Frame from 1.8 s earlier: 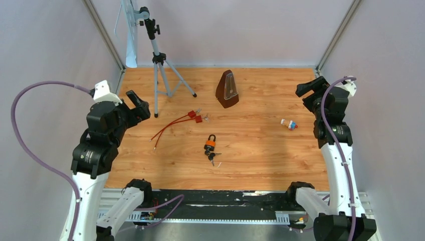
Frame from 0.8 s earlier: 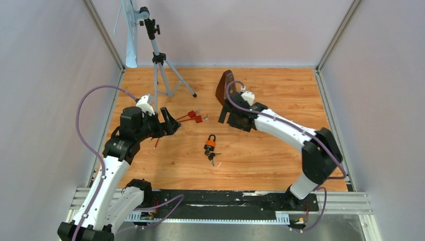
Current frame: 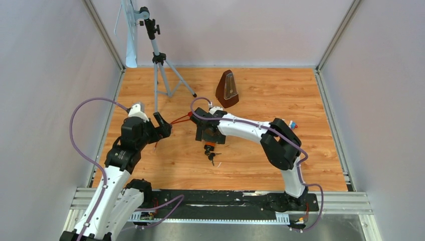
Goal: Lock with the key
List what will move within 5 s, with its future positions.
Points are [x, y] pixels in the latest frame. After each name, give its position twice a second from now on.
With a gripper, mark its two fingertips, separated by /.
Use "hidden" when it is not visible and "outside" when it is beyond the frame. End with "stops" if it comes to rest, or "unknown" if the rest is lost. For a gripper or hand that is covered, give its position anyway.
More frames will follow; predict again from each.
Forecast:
orange padlock: [211, 142] [211, 142] hidden hidden hidden hidden hidden [206, 118] [210, 125] [217, 137] [217, 134]
bunch of black keys: [211, 156] [211, 156] [207, 139] [205, 127] hidden hidden hidden hidden hidden hidden hidden
robot's left gripper: [154, 131]/[170, 125] [150, 135]/[167, 129] [167, 132]/[181, 129] [188, 119]/[199, 122] [198, 116]/[210, 118] [200, 115]/[211, 115] [208, 117]/[212, 116] [202, 120]/[206, 120] [215, 127]/[218, 130] [216, 140]/[217, 143] [215, 133]/[218, 143]
robot's right gripper: [203, 139]/[219, 142] [207, 143]/[216, 145] [204, 132]/[212, 136] [204, 109]/[211, 115] [206, 110]/[213, 117] [207, 110]/[213, 117] [206, 112]/[211, 119] [216, 112]/[230, 126] [222, 129]/[230, 122] [224, 137]/[224, 135] [224, 133]/[224, 132]

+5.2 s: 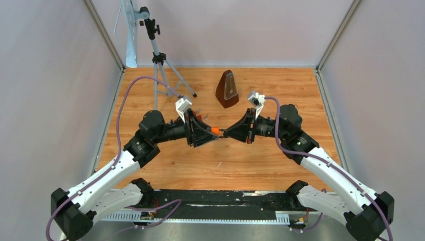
orange padlock: [216, 132] [216, 132] [216, 133] [216, 133] [216, 132] [216, 130] [217, 129] [217, 130] [214, 124] [213, 122] [214, 120]
bunch of black keys: hidden [201, 139] [201, 140] [201, 140] [201, 139] [202, 138] [202, 137] [204, 138] [202, 134] [201, 133] [199, 131]
robot's left gripper: [216, 131]/[218, 137] [215, 131]/[216, 133] [215, 132]/[216, 133] [215, 131]/[216, 133] [215, 130]/[216, 131] [217, 129]/[218, 131] [218, 125]/[219, 126] [217, 126]/[219, 127] [213, 120]/[214, 119] [211, 117]/[212, 116] [210, 121]/[213, 121]
robot's right gripper: [224, 132]/[224, 131] [222, 132]/[223, 129] [225, 131]/[228, 127] [225, 133]/[226, 133] [224, 131]/[224, 131] [223, 131]/[223, 131] [220, 128]/[220, 128] [221, 130]/[228, 129] [222, 120]/[226, 123] [219, 118]/[219, 118] [221, 117]/[222, 117]

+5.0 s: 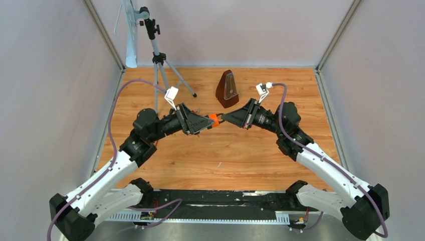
orange padlock: [214, 120] [217, 126] [219, 127] [216, 117] [215, 115] [216, 115] [223, 114] [231, 111] [247, 107] [262, 120] [258, 128]
bunch of black keys: [199, 130] [203, 139] [207, 140] [207, 134] [207, 132] [210, 132] [212, 135] [212, 139] [218, 136] [243, 125] [247, 124]
robot's left gripper: [211, 121]/[214, 121] [214, 130]/[217, 132] [218, 133]/[219, 134] [217, 124]/[218, 124] [217, 121]/[218, 121] [214, 124]/[216, 125] [216, 131]/[216, 131] [215, 136]/[215, 136] [221, 134]/[221, 134] [248, 120]/[248, 120] [249, 117]/[257, 117]
robot's right gripper: [222, 116]/[222, 116] [223, 120]/[223, 120] [220, 121]/[223, 120] [215, 118]/[217, 119] [214, 114]/[215, 115] [216, 115]/[217, 115] [220, 114]/[220, 114] [231, 109]/[231, 110] [244, 105]/[246, 105] [263, 116]/[265, 117] [257, 128]/[259, 130]

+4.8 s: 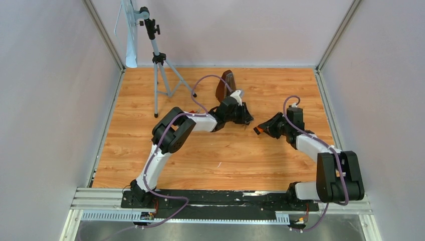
red cable lock: hidden hidden hidden [179, 127] [179, 127] [179, 127] [180, 127] [181, 128] [195, 133] [204, 125] [202, 126]
robot's left gripper: [250, 118]/[253, 119] [238, 115]/[250, 116] [212, 118]/[227, 118] [178, 134]/[194, 133] [156, 137]/[174, 134] [151, 141]/[169, 138] [149, 142]/[167, 139] [150, 143]/[168, 140] [164, 144]/[180, 141] [182, 135]/[198, 135] [205, 132]/[217, 127]
robot's right gripper: [259, 126]/[261, 128] [253, 123]/[256, 126] [256, 116]/[267, 126] [208, 120]/[220, 120] [199, 118]/[208, 115] [192, 120]/[202, 113] [192, 121]/[200, 114] [195, 124]/[200, 119] [217, 135]/[222, 130] [223, 129]/[230, 125] [224, 135]/[230, 133]

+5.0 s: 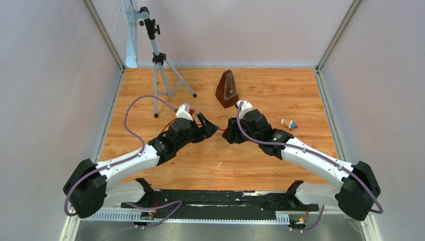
red cable lock: [202, 127] [198, 124] [196, 119] [206, 118] [207, 128] [207, 128] [206, 127] [215, 114] [223, 112] [224, 112] [228, 120]
robot's left gripper: [206, 132]/[218, 127] [215, 125]/[221, 122] [216, 123]/[216, 123] [223, 132]/[223, 132] [222, 149]/[222, 149] [222, 149]/[222, 149] [222, 148]/[222, 148] [210, 125]/[219, 141] [205, 114]/[219, 122] [221, 118]/[223, 119] [228, 126]/[228, 126]
robot's right gripper: [223, 135]/[230, 133] [221, 135]/[227, 133] [215, 138]/[229, 135] [216, 126]/[223, 122] [212, 126]/[217, 120] [211, 128]/[214, 122] [209, 128]/[210, 126] [215, 114]/[216, 113] [225, 105]/[226, 105] [227, 107]/[227, 108] [222, 105]/[232, 115]

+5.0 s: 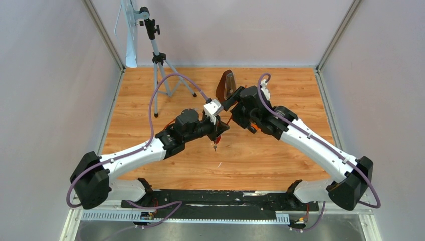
red cable lock: [228, 120] [233, 120] [236, 116] [236, 103] [236, 103] [236, 103] [235, 104] [228, 108] [215, 117] [209, 127] [209, 132]
robot's left gripper: [229, 126]/[229, 126] [231, 130]/[231, 130] [232, 130]/[232, 130] [217, 114]/[228, 128] [218, 122]/[225, 130] [220, 127]/[222, 129] [221, 127]/[223, 128] [214, 130]/[215, 131] [199, 133]/[200, 135] [189, 144]/[190, 147] [189, 147]/[190, 150]
robot's right gripper: [221, 105]/[232, 116] [228, 113]/[236, 117] [229, 110]/[230, 110] [227, 98]/[228, 98] [229, 97]/[229, 98] [229, 97]/[229, 98] [228, 98]/[229, 98] [227, 103]/[239, 108] [246, 106]/[258, 103] [235, 119]/[242, 106] [233, 135]/[236, 120]

